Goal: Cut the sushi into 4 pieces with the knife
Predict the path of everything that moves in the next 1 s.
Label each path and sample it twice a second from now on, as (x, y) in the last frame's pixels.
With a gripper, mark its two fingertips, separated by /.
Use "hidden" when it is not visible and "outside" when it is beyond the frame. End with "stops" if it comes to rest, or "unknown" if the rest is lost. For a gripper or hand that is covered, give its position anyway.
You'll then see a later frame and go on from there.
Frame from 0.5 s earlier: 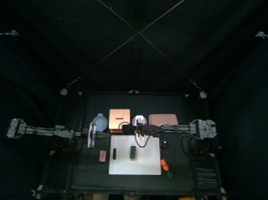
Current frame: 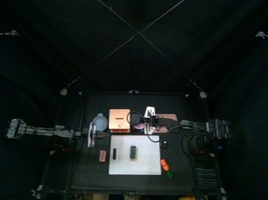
red knife: (142, 122) (140, 125) (139, 135)
left gripper: (110, 136)/(110, 134) (111, 135)/(111, 133) (117, 140)/(116, 129)
right gripper: (144, 122)/(144, 124) (146, 125)/(146, 127) (146, 134)/(146, 136)

